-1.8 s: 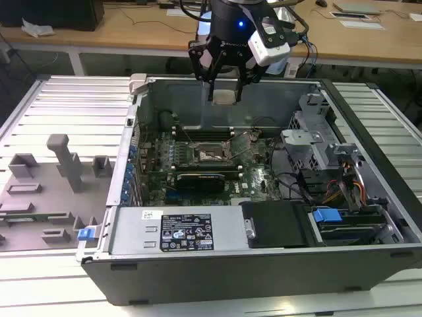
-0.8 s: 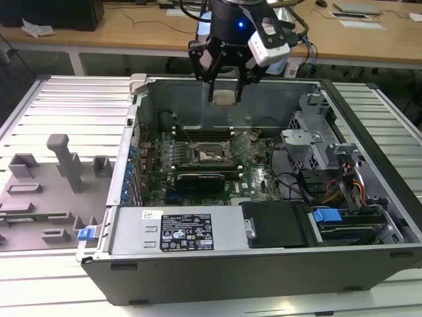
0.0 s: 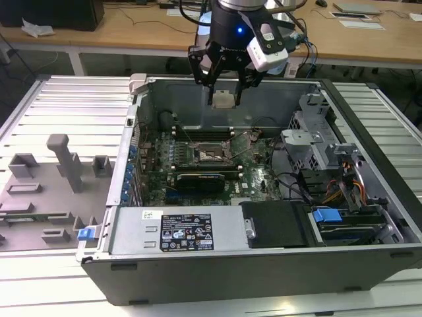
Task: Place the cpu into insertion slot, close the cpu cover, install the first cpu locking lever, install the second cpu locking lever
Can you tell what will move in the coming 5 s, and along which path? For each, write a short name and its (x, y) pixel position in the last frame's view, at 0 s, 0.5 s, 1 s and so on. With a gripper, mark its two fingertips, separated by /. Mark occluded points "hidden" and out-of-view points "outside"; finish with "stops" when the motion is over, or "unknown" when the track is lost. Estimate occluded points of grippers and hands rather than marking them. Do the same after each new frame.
square silver CPU: (224, 101) (221, 107) (219, 112) (218, 116) (217, 120) (217, 124) (216, 128) (215, 131) stops
gripper: (234, 104)/(212, 103) (231, 111)/(209, 110) (230, 115)/(208, 114) (229, 119)/(207, 119) (228, 123)/(207, 123) (227, 127)/(206, 127) (226, 130)/(206, 130) (226, 134)/(205, 134) (226, 137)/(206, 135) stops

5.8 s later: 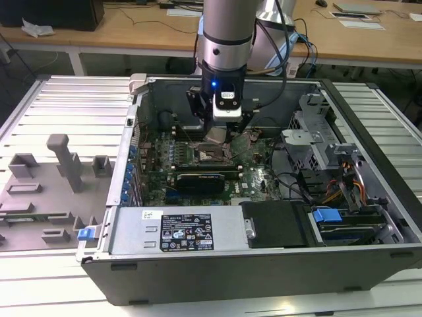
gripper: (227, 141)/(209, 134) (227, 142)/(210, 134) (227, 143)/(211, 134) (227, 144)/(212, 134) (227, 145)/(213, 134) (226, 146)/(214, 134) (226, 147)/(216, 134) (225, 148)/(217, 135) (225, 149)/(218, 135) stops

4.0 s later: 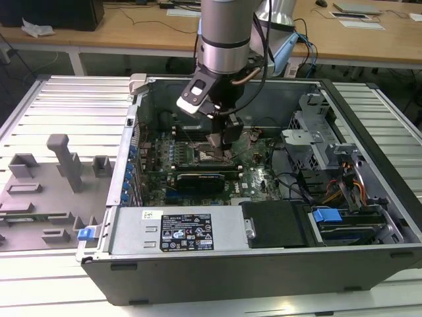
square silver CPU: (217, 141) (218, 141) (218, 142) (217, 143) (216, 144) (215, 145) (214, 145) (213, 146) (211, 147) (210, 149) (210, 151)
gripper: (225, 149)/(218, 135) (224, 150)/(219, 136) (223, 151)/(220, 137) (221, 153)/(218, 139) (219, 153)/(217, 139) (218, 153)/(215, 139) (216, 153)/(214, 140) (214, 154)/(212, 141) (213, 156)/(211, 143) stops

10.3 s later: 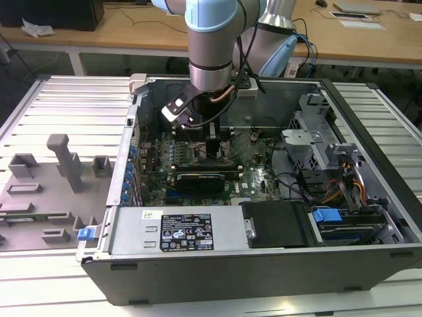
gripper: (212, 158)/(210, 143) (211, 155)/(211, 147) (211, 151)/(211, 151) (211, 151)/(211, 151) (212, 152)/(212, 151) (212, 152)/(212, 152) (212, 152)/(212, 151) (212, 149)/(212, 149) (212, 146)/(212, 146) (213, 142)/(213, 142) (213, 137)/(213, 137)

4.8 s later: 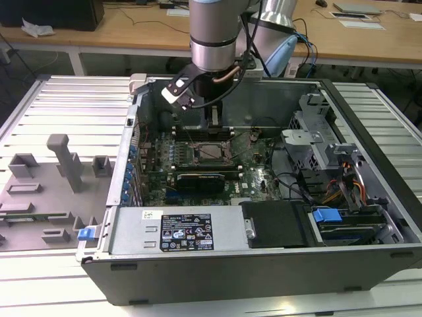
gripper: (213, 138)/(213, 138) (213, 137)/(213, 137) (213, 137)/(213, 137) (213, 136)/(213, 136) (213, 136)/(213, 136) (216, 136)/(216, 136) (220, 136)/(220, 136) (226, 136)/(226, 136) (234, 136)/(234, 136) (244, 136)/(244, 136) (255, 136)/(255, 136)

